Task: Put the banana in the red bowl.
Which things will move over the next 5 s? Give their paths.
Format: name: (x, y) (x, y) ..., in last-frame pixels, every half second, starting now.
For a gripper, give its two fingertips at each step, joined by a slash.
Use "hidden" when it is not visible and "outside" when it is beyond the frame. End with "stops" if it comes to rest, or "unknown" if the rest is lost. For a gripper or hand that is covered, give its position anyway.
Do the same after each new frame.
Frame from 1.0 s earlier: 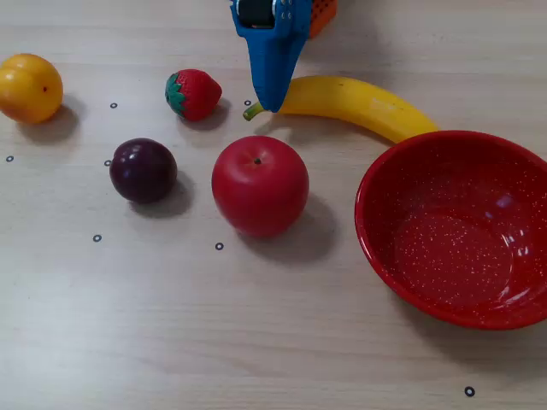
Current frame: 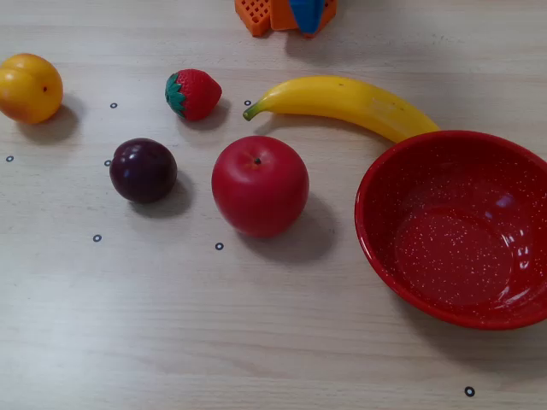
yellow banana: (347, 104) (347, 104) (347, 104) (347, 104) (347, 104) (348, 105) (341, 103) (353, 86) (411, 61) (465, 69) (497, 188)
blue gripper: (307, 32)/(313, 32) (319, 49)/(326, 34) (332, 71)/(342, 42) (346, 101)/(360, 56) (357, 128)/(372, 75) (357, 143)/(371, 92) (347, 137)/(359, 92) (358, 121)/(367, 77) (419, 102)/(420, 54) (479, 113)/(471, 63) (525, 222)/(503, 169)

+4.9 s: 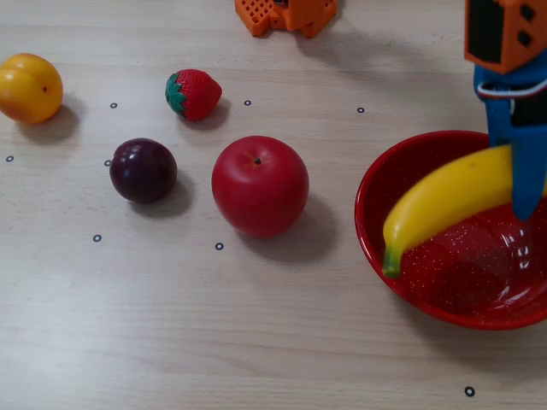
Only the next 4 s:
yellow banana: (496, 183) (502, 208) (494, 220) (485, 232) (482, 236) stops
blue gripper: (523, 218)/(504, 166) (532, 238)/(500, 184) (478, 156)/(458, 122) (424, 73)/(416, 59) (341, 31)/(343, 29) (291, 54)/(297, 55) (276, 104)/(284, 105) (277, 109)/(285, 110) (277, 109)/(285, 110)

